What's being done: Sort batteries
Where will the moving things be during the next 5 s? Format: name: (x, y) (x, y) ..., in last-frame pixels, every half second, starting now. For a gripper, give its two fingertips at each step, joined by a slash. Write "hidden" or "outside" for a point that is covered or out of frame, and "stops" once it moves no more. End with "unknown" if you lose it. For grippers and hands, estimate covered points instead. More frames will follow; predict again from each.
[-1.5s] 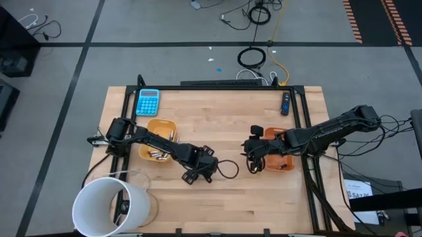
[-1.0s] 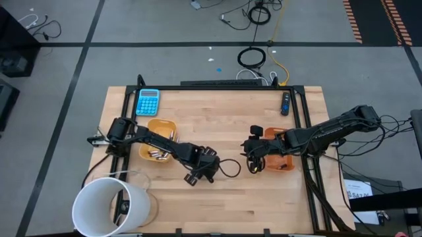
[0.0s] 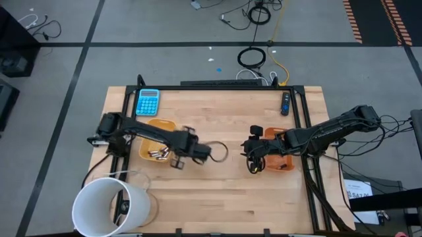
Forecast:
yellow tray: (158, 140) (158, 140) (158, 140) (157, 141) (156, 140) (156, 140) (156, 140) (156, 140) (152, 136) (149, 134) (146, 134)
robot's left gripper: (185, 148)/(184, 149) (160, 130)/(160, 136) (181, 133)/(180, 142) (182, 140)/(181, 149) (176, 135)/(177, 144) (181, 139)/(181, 140) (189, 135)/(189, 136) (187, 134)/(185, 142) (179, 137)/(175, 145) (178, 137)/(175, 141) (177, 138)/(176, 140)

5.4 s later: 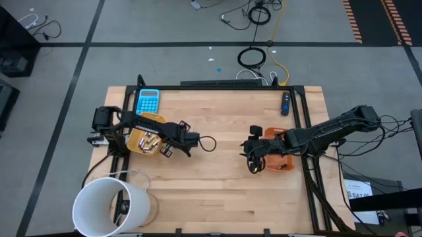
yellow tray: (146, 134) (146, 134) (146, 134) (148, 135) (156, 136) (162, 135) stops
robot's left gripper: (177, 139)/(177, 139) (168, 141)/(168, 141) (152, 132)/(153, 137) (159, 138)/(157, 145) (171, 137)/(169, 144) (173, 132)/(173, 138) (189, 133)/(191, 140) (219, 158)/(220, 165) (226, 158)/(226, 165) (227, 151)/(228, 159) (227, 153)/(227, 160)
robot's right gripper: (240, 153)/(240, 146) (240, 153)/(241, 146) (240, 154)/(241, 147) (240, 154)/(240, 147) (240, 154)/(240, 147) (241, 154)/(241, 147) (245, 169)/(244, 161) (252, 172)/(250, 165) (259, 171)/(256, 161) (258, 169)/(256, 164) (257, 167)/(256, 165)

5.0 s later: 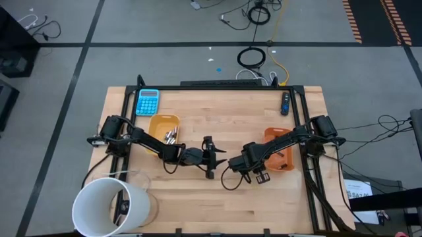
robot's left gripper: (227, 153)/(227, 160) (226, 153)/(226, 160) (226, 153)/(226, 160) (221, 160)/(221, 167) (216, 164)/(216, 171) (218, 161)/(217, 168) (218, 157)/(218, 164) (220, 153)/(220, 160) stops
robot's right gripper: (257, 167)/(256, 165) (256, 167)/(255, 166) (247, 166)/(247, 166) (242, 165)/(241, 162) (235, 165)/(235, 158) (236, 161)/(236, 160) (251, 149)/(251, 149) (278, 147)/(280, 144) (241, 152)/(243, 147) (232, 162)/(233, 158) (233, 161)/(233, 160)

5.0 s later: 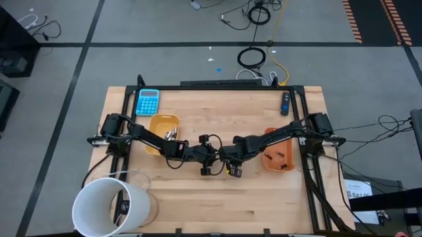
robot's left gripper: (219, 152)/(219, 158) (219, 153)/(219, 160) (218, 153)/(219, 160) (215, 148)/(215, 156) (196, 138)/(196, 145) (187, 133)/(187, 134) (178, 130)/(178, 130) (170, 127)/(171, 127) (169, 131)/(169, 131) stops
robot's right gripper: (233, 161)/(233, 160) (250, 145)/(250, 145) (278, 144)/(280, 142) (263, 141)/(268, 134) (259, 127)/(260, 123) (266, 117)/(266, 117) (278, 106)/(278, 106) (282, 105)/(282, 105) (281, 109)/(281, 109) (273, 109)/(273, 109) (272, 110)/(272, 110)

